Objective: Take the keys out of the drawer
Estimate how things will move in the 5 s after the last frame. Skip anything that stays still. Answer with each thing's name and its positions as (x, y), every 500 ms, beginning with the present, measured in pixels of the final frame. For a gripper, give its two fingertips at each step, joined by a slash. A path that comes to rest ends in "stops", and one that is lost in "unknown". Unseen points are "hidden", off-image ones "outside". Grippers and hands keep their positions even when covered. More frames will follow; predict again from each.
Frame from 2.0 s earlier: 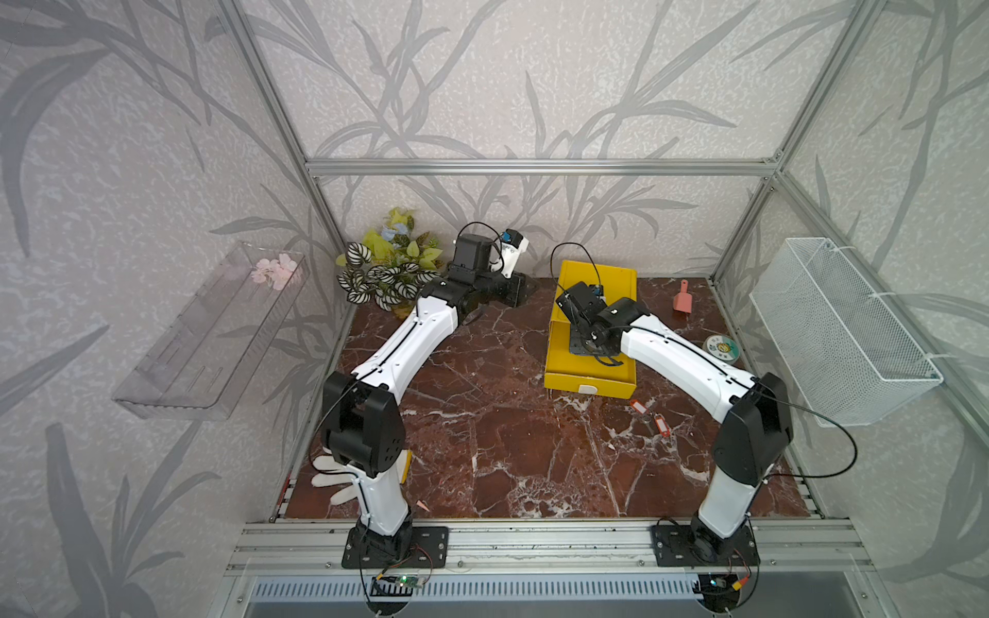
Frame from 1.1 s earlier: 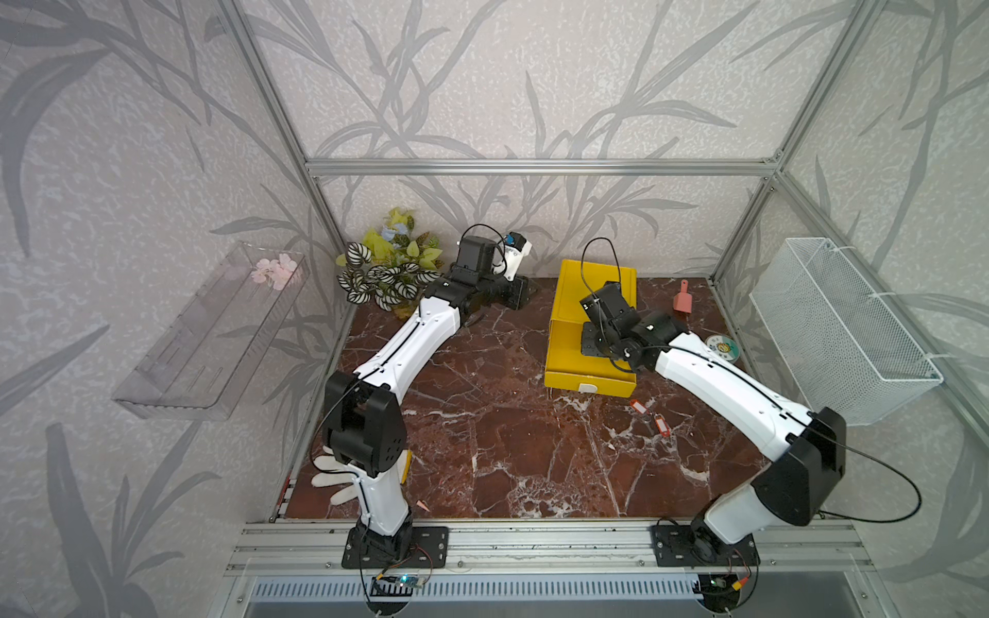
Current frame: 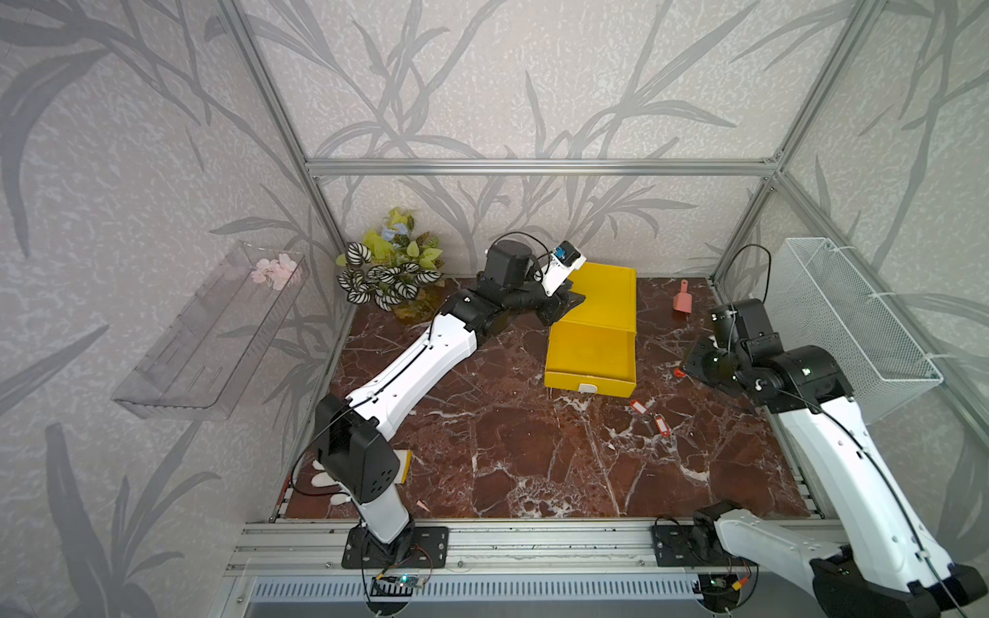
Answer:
yellow drawer: (590, 360) (590, 360) (590, 360) (590, 360) (590, 360) (590, 360) (590, 360) (591, 358) (592, 344) (593, 324) (593, 314)
key with red tag: (677, 372) (671, 411) (657, 420) stops
robot's left gripper: (573, 285)/(584, 299) (587, 299)/(595, 315) (589, 304)/(596, 320) (579, 315)/(587, 333) (548, 325)/(558, 336) (549, 392)/(555, 398) (560, 403)/(561, 405) (573, 397)/(574, 398) (578, 374)/(579, 375) (583, 352)/(584, 353) (579, 338)/(580, 339)
robot's right gripper: (693, 362)/(694, 363) (678, 409)/(679, 409) (661, 415)/(662, 416) (653, 403)/(669, 416) (659, 311)/(677, 326) (634, 300)/(655, 314) (619, 306)/(639, 319) stops

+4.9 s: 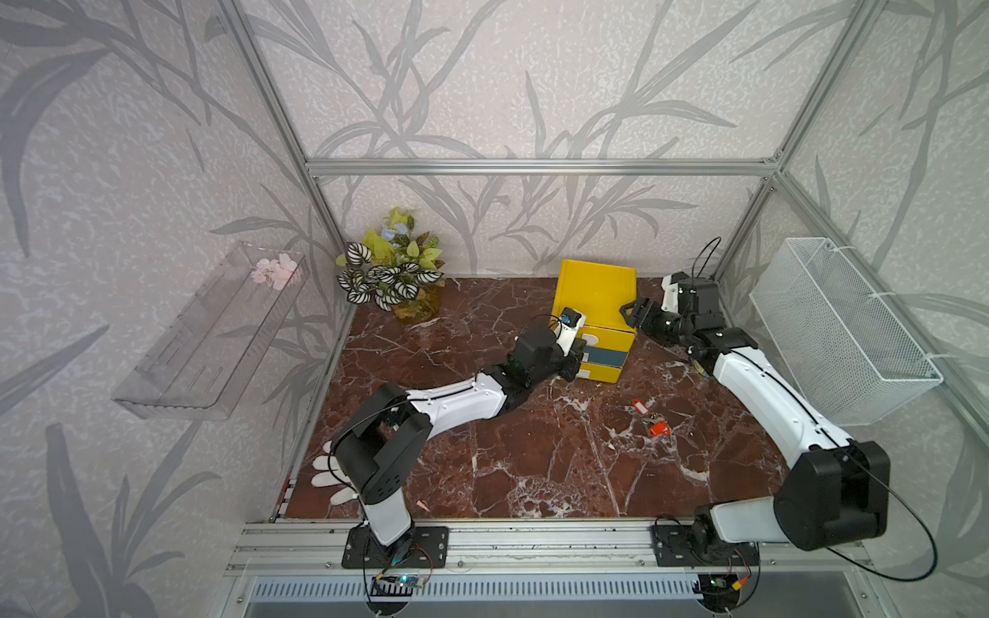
teal drawer: (592, 335) (592, 334) (581, 332) (577, 332) (573, 332) (573, 332) (573, 332) (573, 332) (573, 332) (572, 335) (565, 347)
robot's left gripper: (581, 341)/(583, 342) (579, 335)/(580, 336) (552, 346)/(557, 347) (543, 354)/(548, 352) (544, 356)/(546, 353) (550, 348)/(553, 345) (555, 353)/(558, 349) (555, 356)/(560, 349) (559, 354)/(563, 349) (559, 354)/(559, 353) (549, 367)/(549, 366)
robot's right gripper: (622, 309)/(642, 322) (613, 312)/(633, 324) (595, 317)/(614, 328) stops

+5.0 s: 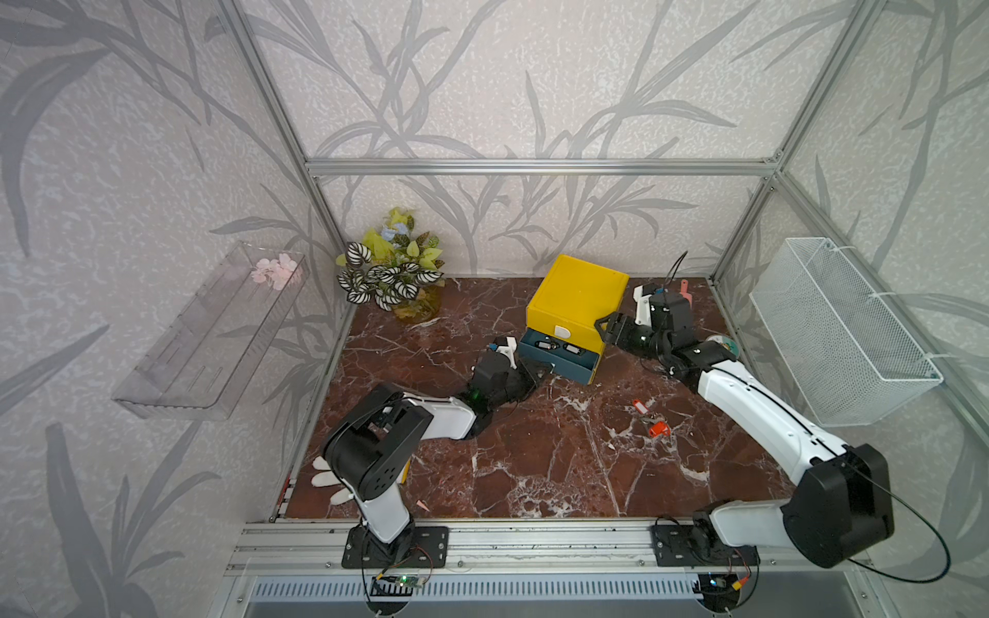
teal drawer: (564, 348) (556, 361) (554, 365) (553, 366) stops
key with black-and-white tag: (572, 349) (565, 363) (563, 367) (562, 370) stops
key with black-and-white tag: (544, 345) (537, 358) (534, 364) (533, 367) (532, 369) (532, 369) hidden hidden hidden hidden hidden
robot's left gripper: (549, 367)/(549, 367) (538, 382)/(539, 382) (537, 391)/(538, 390) (538, 394)/(538, 394) (528, 405)/(537, 398) (484, 368)/(496, 363) (530, 355)/(541, 355) (551, 368)/(560, 371) (555, 378)/(564, 381) (550, 384)/(559, 388) (547, 388)/(555, 392)
robot's right gripper: (596, 324)/(617, 333) (594, 323)/(614, 332) (590, 321)/(610, 330) (593, 323)/(612, 333) (598, 324)/(620, 332) (587, 340)/(610, 333) (586, 344)/(610, 335) (619, 343)/(644, 340) stops

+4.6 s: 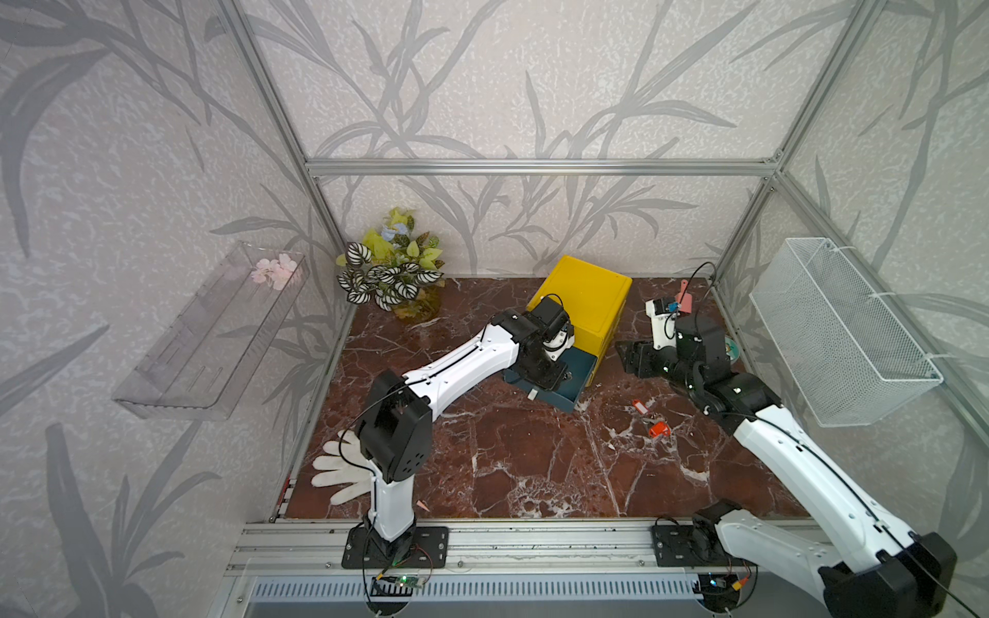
robot's left gripper: (549, 384)/(558, 389) (546, 386)/(555, 391) (507, 333)/(514, 333) (486, 329)/(493, 326) (484, 327)/(491, 325) (476, 335)/(485, 333) stops
robot's right gripper: (617, 344)/(644, 341) (616, 344)/(643, 342) (587, 353)/(607, 341) (554, 368)/(564, 356) (559, 376)/(568, 362) (556, 384)/(566, 369) (560, 384)/(570, 369) (560, 383)/(567, 374) (562, 380)/(567, 373) stops

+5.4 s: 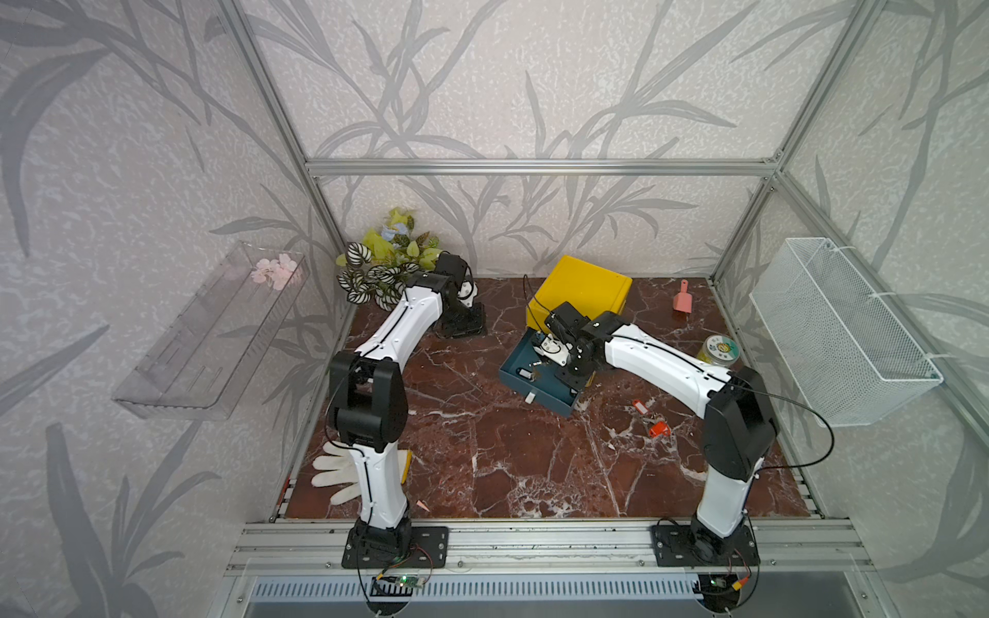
key with black-and-white tag: hidden hidden hidden hidden (569, 374) (579, 366) (614, 394) (614, 409) (615, 424) (615, 433) (615, 433)
robot's left gripper: (477, 335)/(487, 333) (477, 334)/(487, 332) (477, 333)/(487, 331) (476, 333)/(487, 331) (476, 333)/(486, 330) (495, 313)/(504, 313) (519, 316)/(527, 319) (525, 323)/(532, 329) (525, 333)/(533, 340) (540, 350)/(546, 355) (541, 357)/(548, 362)
robot's right gripper: (569, 381)/(575, 372) (569, 382)/(576, 373) (572, 378)/(575, 373) (577, 372)/(577, 372) (574, 364)/(575, 364) (585, 342)/(585, 341) (623, 389)/(624, 389) (626, 417)/(627, 417) (612, 416)/(624, 415) (629, 333)/(645, 333) (603, 290)/(617, 290)

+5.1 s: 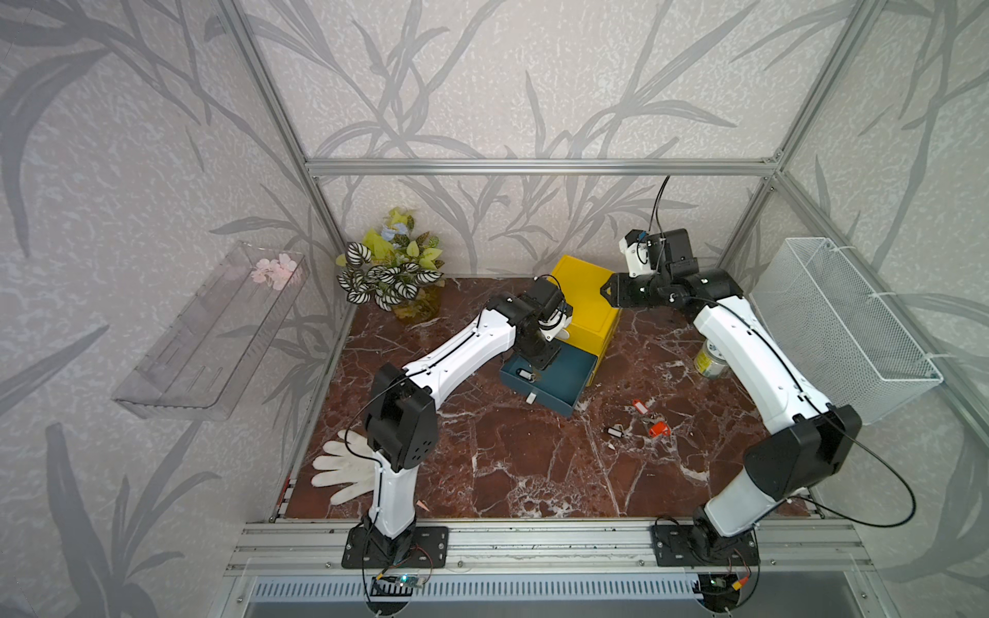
robot's left gripper: (541, 357)/(548, 362) (530, 360)/(537, 364) (535, 372)/(542, 376) (532, 376)/(541, 380) (523, 369)/(534, 374) (526, 374)/(536, 380) (527, 375)/(535, 380) (530, 376)/(533, 377) (531, 373)/(531, 373) (532, 360)/(532, 360) (529, 366)/(536, 372)

